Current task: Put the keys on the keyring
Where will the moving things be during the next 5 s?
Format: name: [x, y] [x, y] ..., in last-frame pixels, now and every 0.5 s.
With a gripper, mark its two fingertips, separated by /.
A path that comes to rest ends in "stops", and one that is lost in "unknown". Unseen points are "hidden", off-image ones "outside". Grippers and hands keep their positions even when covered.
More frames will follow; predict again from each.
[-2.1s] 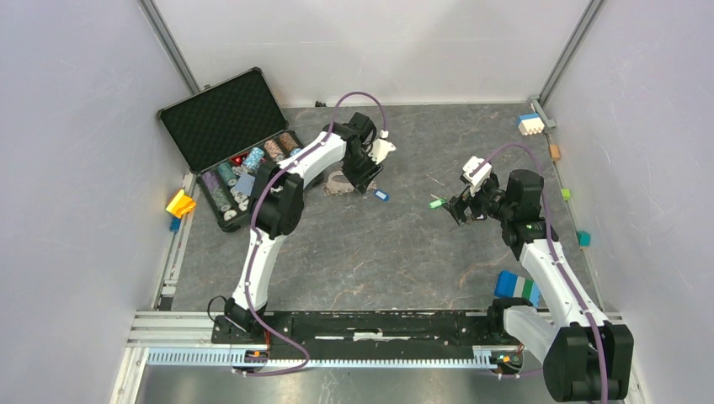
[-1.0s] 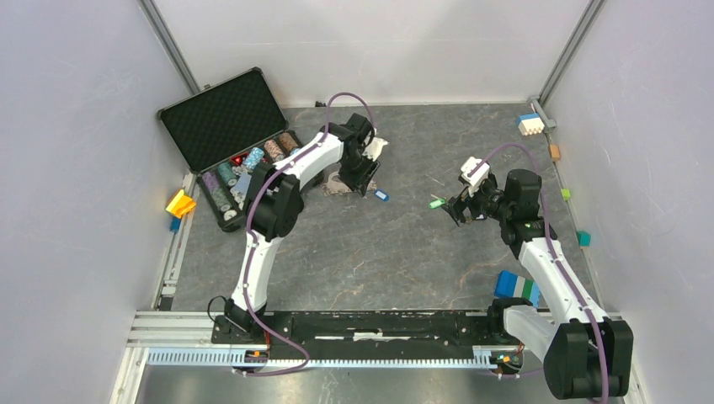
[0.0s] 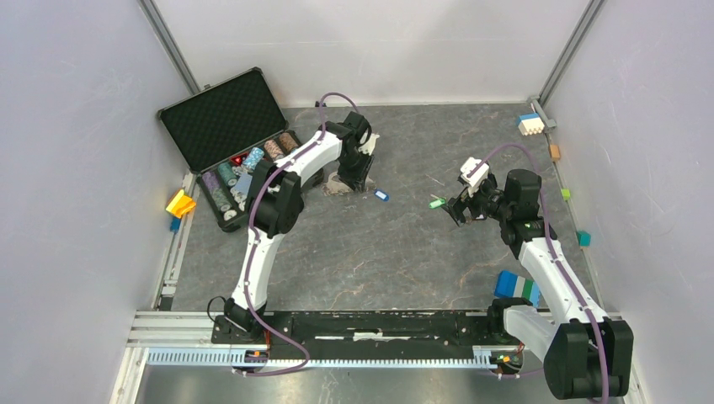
large metal keyring: [349, 183] [349, 183] [349, 184] [356, 190] [365, 204] [369, 220] [373, 236] stops
key with blue tag: [380, 194] [380, 194] [380, 194] [375, 202] [370, 218] [373, 236] [375, 253] [373, 253] [374, 256] [369, 256] [363, 253]
robot's left gripper: [357, 190]/[362, 192] [359, 190]/[360, 191] [358, 190]/[358, 190] [358, 192]/[358, 192] [362, 195]/[362, 195] [366, 222]/[366, 222] [370, 225]/[370, 225] [368, 231]/[368, 231] [369, 231]/[369, 231] [369, 232]/[369, 232] [367, 219]/[367, 228]
robot's right gripper: [443, 204]/[463, 179] [442, 204]/[462, 180] [442, 205]/[462, 180] [433, 208]/[451, 182] [403, 195]/[411, 165] [386, 212]/[387, 194] [379, 224]/[379, 214] [375, 227]/[375, 218] [371, 231]/[370, 225] [370, 232]/[370, 232] [369, 225]/[369, 225]

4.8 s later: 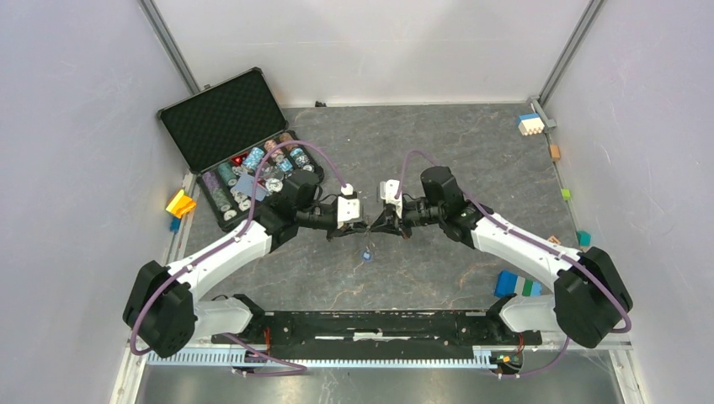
large metal keyring: [368, 238] [368, 238] [367, 238] [373, 236] [379, 234] [374, 234] [373, 233] [377, 234] [377, 233] stops
key with blue tag: [366, 256] [360, 249] [354, 243] [367, 246] [380, 249] [367, 246] [365, 247] [374, 249] stops
robot's left gripper: [368, 228]/[368, 229] [367, 218]/[367, 225] [369, 224]/[369, 225] [371, 224]/[371, 224] [375, 222]/[375, 222] [375, 222]/[375, 222] [376, 222]/[376, 222] [375, 223]/[375, 223] [374, 209]/[375, 223] [376, 212]/[376, 221] [380, 217]/[380, 220]
robot's right gripper: [370, 228]/[370, 228] [371, 226]/[371, 226] [372, 227]/[372, 227] [373, 228]/[374, 222] [382, 225]/[383, 211] [382, 229]/[382, 217] [379, 224]/[379, 220] [379, 221]/[379, 221] stops

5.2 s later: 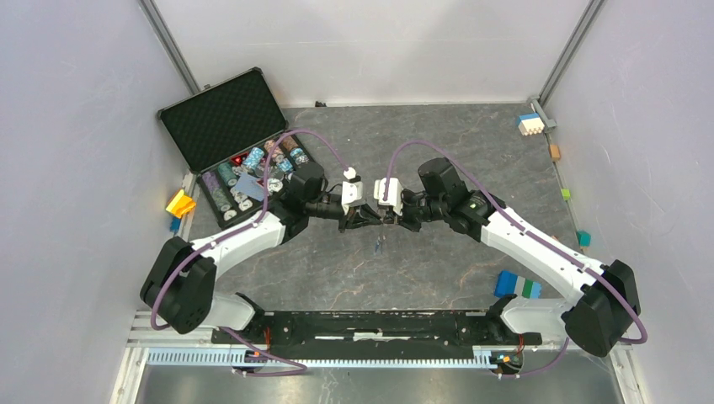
robot's right gripper: [384, 220]/[384, 220] [384, 220]/[384, 220] [383, 221]/[383, 221] [386, 232]/[386, 221] [385, 236]/[384, 224] [385, 232]/[384, 225] [384, 233]/[383, 226] [381, 233]/[381, 228] [382, 227]/[382, 227] stops

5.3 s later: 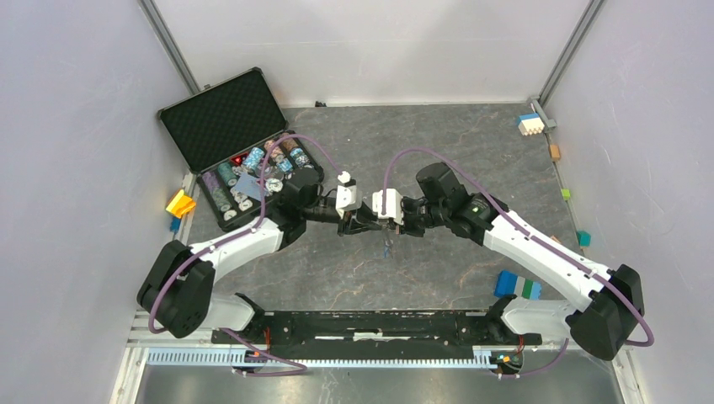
large metal keyring: [388, 235] [387, 237] [386, 237] [385, 237] [383, 239] [378, 249] [378, 248] [379, 243] [376, 244] [373, 245] [375, 252]
key with blue tag: [386, 253] [392, 252] [387, 253] [387, 253] [382, 255] [375, 265] [375, 265] [377, 261] [368, 259] [361, 257] [368, 268]
robot's left gripper: [382, 221]/[382, 227] [383, 226]/[383, 228] [384, 227]/[384, 227] [385, 228]/[385, 228] [384, 228]/[384, 228] [375, 240]/[375, 240] [377, 236]/[377, 236] [377, 233]/[377, 233] [378, 233]/[378, 233] [379, 235]/[379, 235] [379, 244]/[379, 244]
robot's right gripper: [387, 226]/[387, 226] [387, 227]/[387, 227] [386, 227]/[386, 227] [386, 227]/[386, 227] [386, 228]/[386, 228] [394, 245]/[393, 229] [397, 243]/[397, 229] [387, 241]/[385, 230] [380, 247]/[378, 240] [374, 254]/[372, 246] [381, 251]/[377, 238]

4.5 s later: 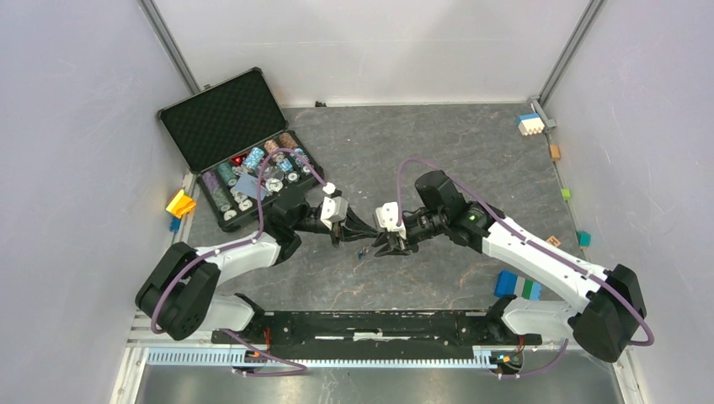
key with blue tag: [360, 257] [368, 268] [370, 272] stops
robot's left gripper: [379, 235]/[379, 235] [379, 244]/[379, 244] [379, 244]/[379, 244] [377, 247]/[377, 247] stops
robot's right gripper: [374, 254]/[372, 246] [380, 252]/[376, 239] [401, 227]/[401, 214] [431, 209]/[436, 200] [437, 208]/[445, 200] [438, 198]/[446, 191] [440, 198]/[446, 192] [441, 196]/[446, 193] stops

